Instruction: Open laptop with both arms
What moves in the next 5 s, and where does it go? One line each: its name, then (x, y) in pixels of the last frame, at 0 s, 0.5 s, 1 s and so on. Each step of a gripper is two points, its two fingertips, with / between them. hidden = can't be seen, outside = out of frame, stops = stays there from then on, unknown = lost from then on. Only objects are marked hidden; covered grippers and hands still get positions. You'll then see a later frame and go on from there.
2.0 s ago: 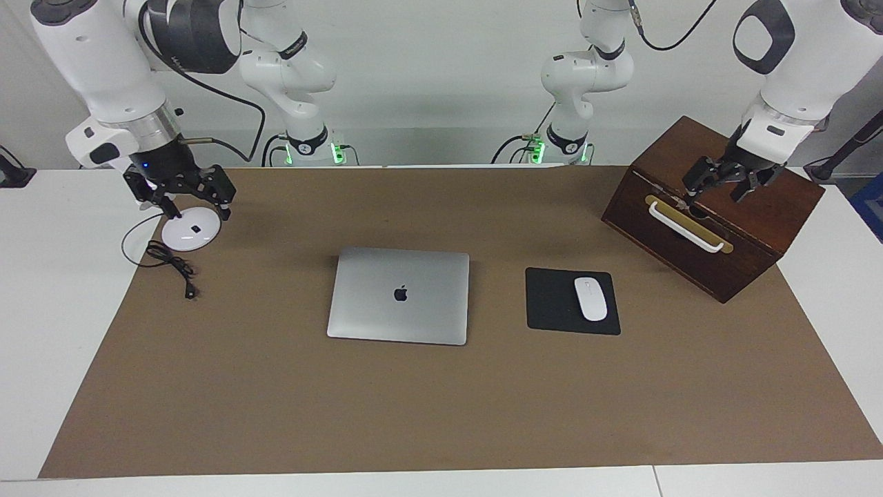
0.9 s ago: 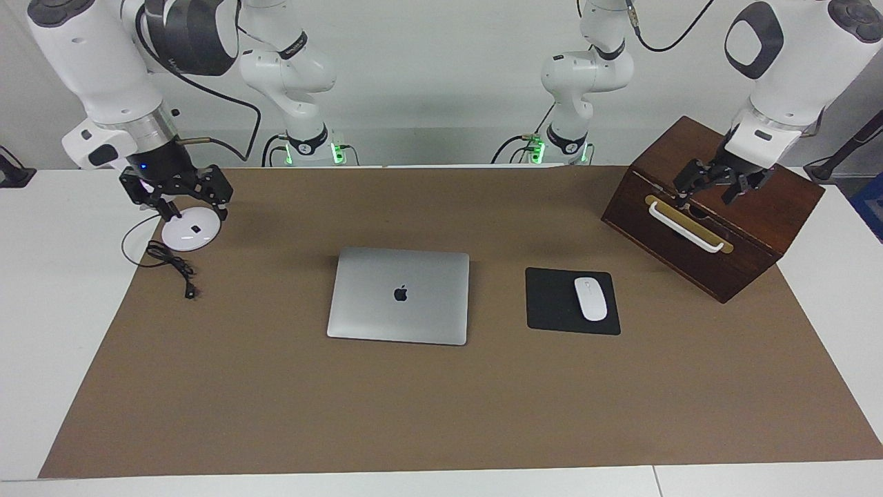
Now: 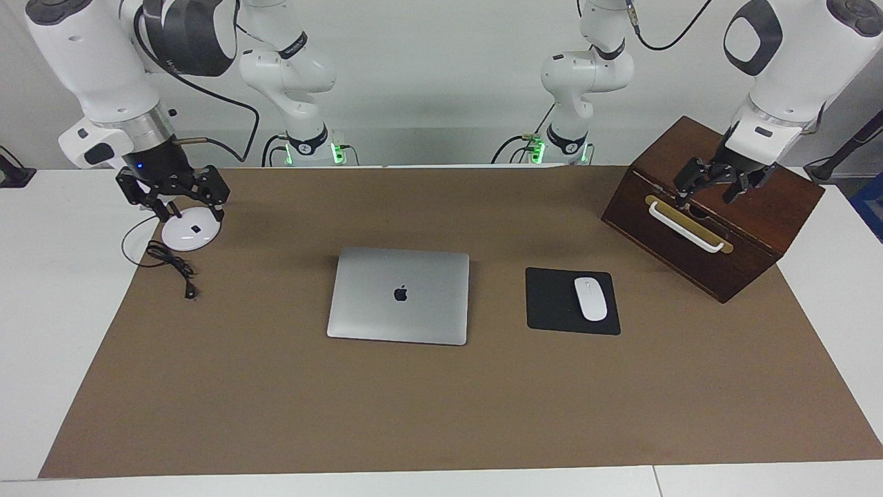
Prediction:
robot's left gripper: (682, 203)/(725, 200) (691, 207)/(713, 206) (707, 211)/(707, 210) (702, 223)/(703, 223) (667, 246)/(668, 246) (597, 252)/(597, 252) (553, 246)/(553, 246) (526, 248)/(526, 248) (506, 250)/(507, 250) (484, 246)/(484, 246) (464, 236)/(464, 237)
robot's right gripper: (167, 219)/(218, 218) (143, 236)/(195, 232) (130, 259)/(181, 254) (179, 281)/(220, 273) (260, 282)/(294, 273) (312, 268)/(341, 261) (343, 259)/(366, 252) (359, 255)/(382, 250) (372, 251)/(397, 247) (380, 247)/(406, 243) (381, 246)/(406, 242)

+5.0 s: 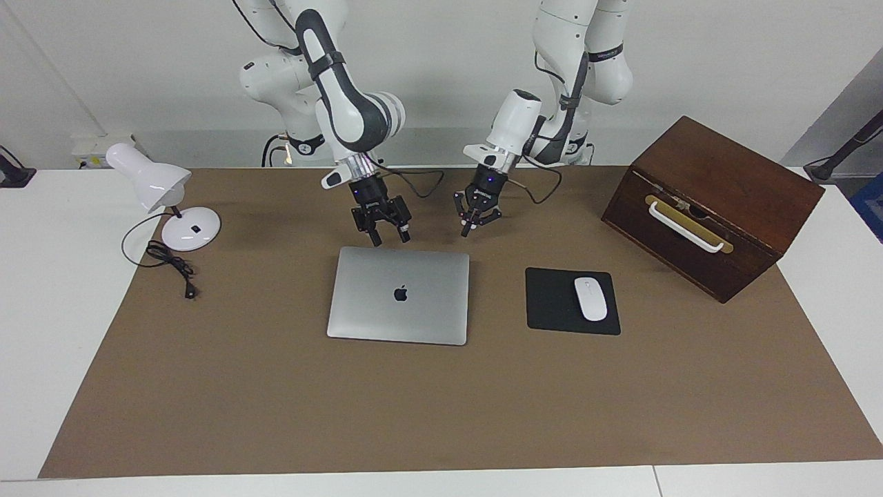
robot's left gripper: (463, 236)/(464, 236) (456, 244)/(456, 244) (453, 249)/(454, 249) (454, 255)/(454, 255) (456, 261)/(456, 261) stops
robot's right gripper: (380, 246)/(406, 241) (382, 242)/(409, 239) (382, 242)/(408, 239) (384, 240)/(411, 237) (387, 242)/(414, 240) (388, 243)/(414, 241) (385, 246)/(412, 244) (383, 248)/(411, 247) (382, 251)/(410, 251) (379, 255)/(408, 254) (370, 266)/(399, 266)

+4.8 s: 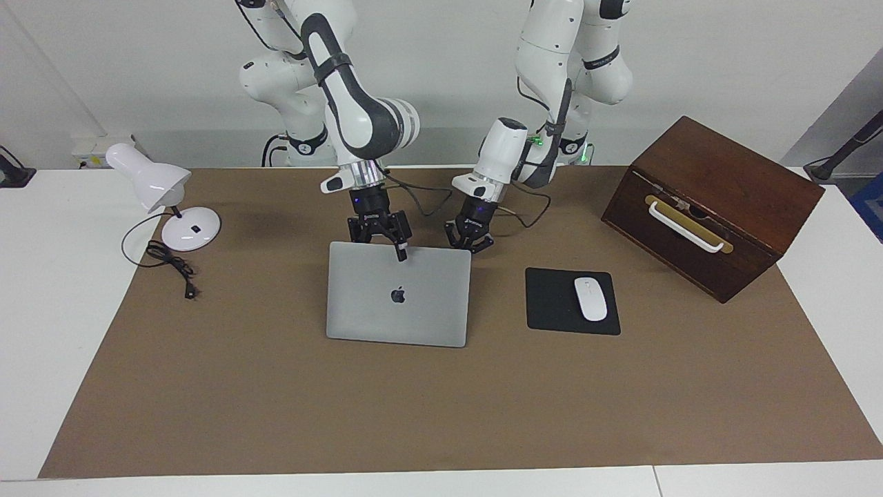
robot's right gripper: (373, 261)/(402, 260) (369, 267)/(399, 266) (362, 271)/(395, 270) (362, 278)/(396, 275) (387, 281)/(422, 275) (390, 287)/(425, 280) (392, 289)/(427, 281) (388, 295)/(424, 286) (383, 300)/(419, 289) (386, 301)/(422, 289) (382, 307)/(420, 294)

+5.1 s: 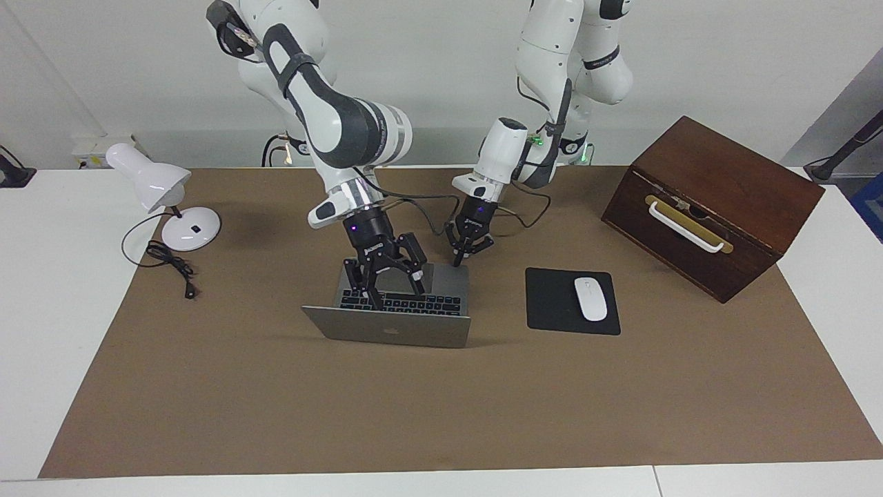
robot's left gripper: (456, 265)/(456, 265) (456, 265)/(456, 265) (456, 265)/(456, 265) (457, 266)/(458, 266) (461, 268)/(461, 268) (461, 266)/(461, 266) (461, 257)/(462, 257) (483, 241)/(484, 241) (522, 222)/(522, 223) (562, 209)/(563, 209) (610, 190)/(610, 190)
robot's right gripper: (381, 308)/(419, 295) (386, 308)/(424, 293) (418, 287)/(455, 267) (422, 278)/(461, 254) (393, 290)/(439, 265) (354, 306)/(406, 285) (351, 308)/(402, 287) (332, 312)/(384, 293) (326, 311)/(379, 291) (319, 310)/(373, 291) (312, 309)/(364, 289)

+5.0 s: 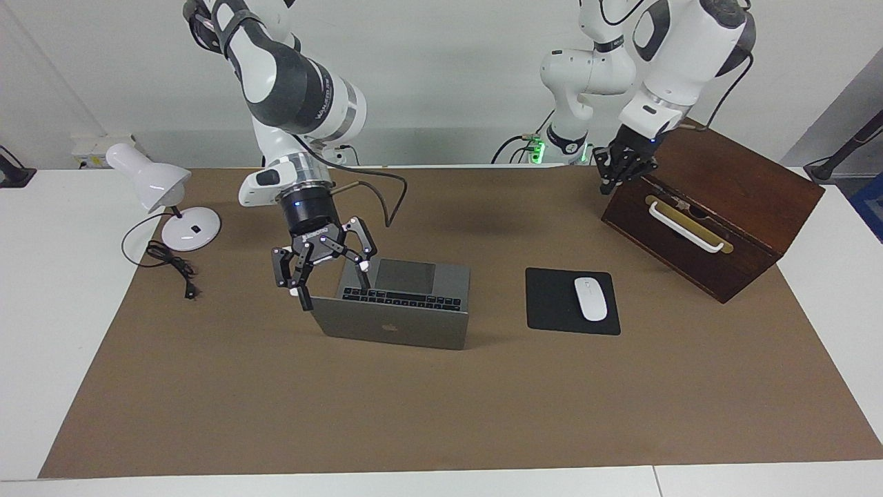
robot's left gripper: (604, 192)/(604, 192) (660, 172)/(660, 172) (670, 157)/(703, 159) (691, 132)/(735, 133) (695, 123)/(738, 124) (692, 119)/(735, 120) (690, 118)/(731, 115) (682, 114)/(725, 111) stops
robot's right gripper: (312, 310)/(365, 290) (322, 311)/(366, 281) (311, 289)/(349, 242) (297, 275)/(343, 242) (215, 248)/(265, 232) (149, 220)/(201, 217) (138, 212)/(191, 211) (134, 201)/(186, 202) (149, 197)/(199, 199) (146, 194)/(198, 195) (146, 193)/(198, 191)

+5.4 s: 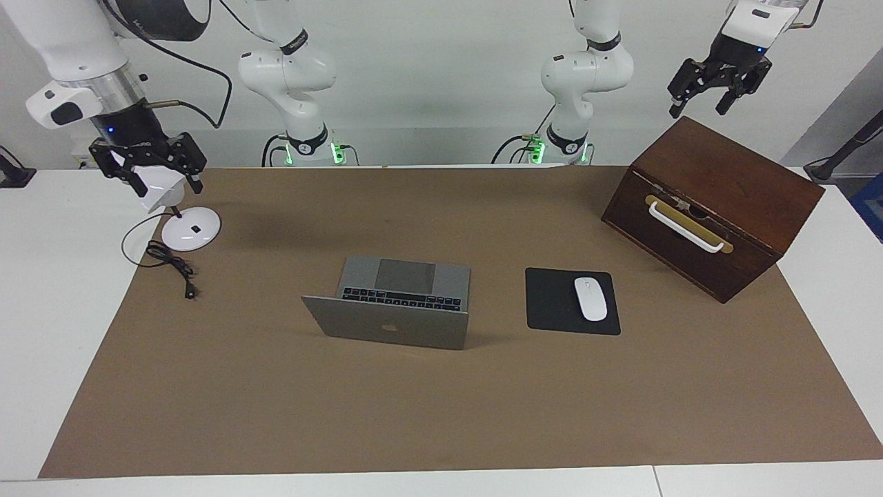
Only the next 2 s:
robot's right gripper: (145, 194)/(196, 191) (153, 195)/(204, 192) (179, 203)/(230, 200) stops

